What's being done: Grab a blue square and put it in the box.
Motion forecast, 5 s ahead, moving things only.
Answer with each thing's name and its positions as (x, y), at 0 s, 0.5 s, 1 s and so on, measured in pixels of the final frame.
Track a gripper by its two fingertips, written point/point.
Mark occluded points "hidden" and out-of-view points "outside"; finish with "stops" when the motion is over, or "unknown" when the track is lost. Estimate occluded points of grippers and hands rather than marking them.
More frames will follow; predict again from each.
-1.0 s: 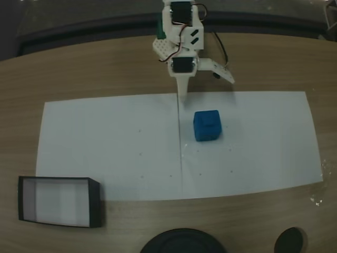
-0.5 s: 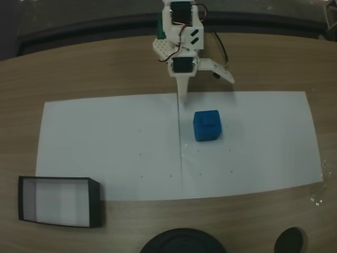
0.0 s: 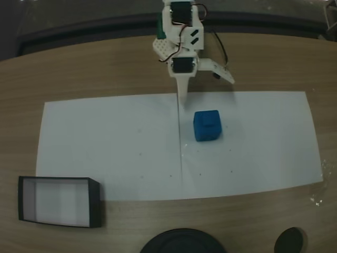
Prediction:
blue cube: (207, 125) (207, 125) (207, 125) (207, 125) (207, 125) (207, 128) (206, 132) (144, 149) (44, 174) (58, 198) (70, 209)
white robot gripper: (183, 102)/(182, 98) (189, 100)/(184, 94) (227, 101)/(210, 84) (225, 124)/(211, 95) (218, 140)/(207, 108) (216, 142)/(207, 115) (212, 144)/(205, 121) (143, 159)/(148, 140) (35, 182)/(52, 163) (52, 194)/(65, 177) (64, 176)/(76, 162)

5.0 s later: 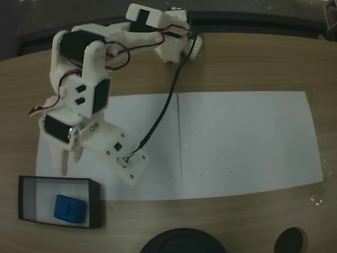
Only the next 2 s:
white robot gripper: (64, 176)/(76, 162) outside outside (186, 67)/(184, 64) (184, 105)/(183, 101)

